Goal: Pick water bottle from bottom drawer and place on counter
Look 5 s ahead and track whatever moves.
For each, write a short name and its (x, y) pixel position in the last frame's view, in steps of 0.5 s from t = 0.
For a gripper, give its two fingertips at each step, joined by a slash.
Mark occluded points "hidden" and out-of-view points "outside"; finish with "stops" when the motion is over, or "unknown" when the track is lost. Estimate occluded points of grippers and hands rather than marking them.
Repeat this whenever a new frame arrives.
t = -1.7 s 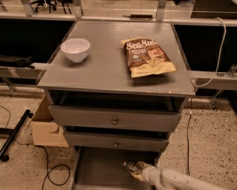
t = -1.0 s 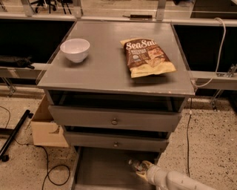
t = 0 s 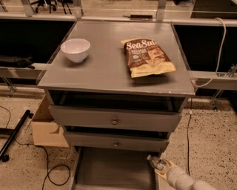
clear plastic water bottle: (160, 165) (159, 168) (158, 172) (158, 174) (159, 175) (162, 172) (171, 162) (179, 152) (182, 148) (179, 150) (181, 146)
robot gripper: (163, 159)/(155, 170) (162, 162)/(154, 173) (161, 164)/(153, 177) (160, 167)/(152, 179) (162, 167)/(153, 180) (165, 165)/(156, 178) (173, 154)/(164, 168) (181, 144)/(172, 158) (183, 140)/(174, 155) (181, 142)/(172, 157) (181, 137)/(173, 153)

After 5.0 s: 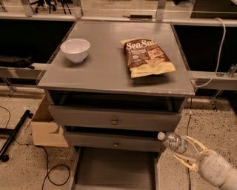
clear plastic water bottle: (181, 146) (193, 129) (198, 122) (197, 111) (193, 86) (193, 84) (188, 72) (182, 56) (176, 39) (163, 36) (151, 32)
robot gripper: (181, 137)/(173, 153) (193, 119)/(184, 138) (197, 110)/(187, 130) (196, 99)/(185, 120) (194, 75)/(181, 99) (193, 72)/(181, 96) (190, 59)/(176, 86) (184, 41)/(169, 72) (179, 23)/(163, 58) (167, 19)/(153, 55) (155, 16)/(144, 52)

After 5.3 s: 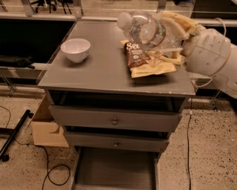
clear plastic water bottle: (151, 32) (147, 34) (141, 39) (134, 41) (127, 42) (107, 36) (103, 35) (102, 37) (109, 49) (108, 55) (107, 49)
robot gripper: (155, 16)/(144, 52) (147, 17)/(141, 51) (138, 24)/(138, 54) (131, 25)/(132, 55) (124, 27)/(126, 56) (102, 20)/(107, 49) (97, 18)/(103, 47) (96, 21)/(103, 49) (101, 36)/(108, 59) (101, 42)/(106, 64) (99, 36)/(106, 58)

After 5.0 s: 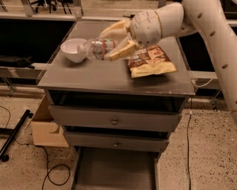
clear plastic water bottle: (107, 49) (100, 39) (97, 34) (99, 22) (97, 19) (100, 31) (107, 47) (99, 50) (89, 58) (88, 60) (85, 71)
robot gripper: (99, 36)/(106, 58) (91, 25)/(98, 48) (87, 21)/(94, 42) (89, 11)/(94, 30) (87, 8)/(91, 26) (89, 20)/(93, 38) (96, 37)/(101, 55) (89, 39)/(93, 56) (80, 47)/(83, 64) (79, 51)/(83, 67) (75, 62)/(78, 76)

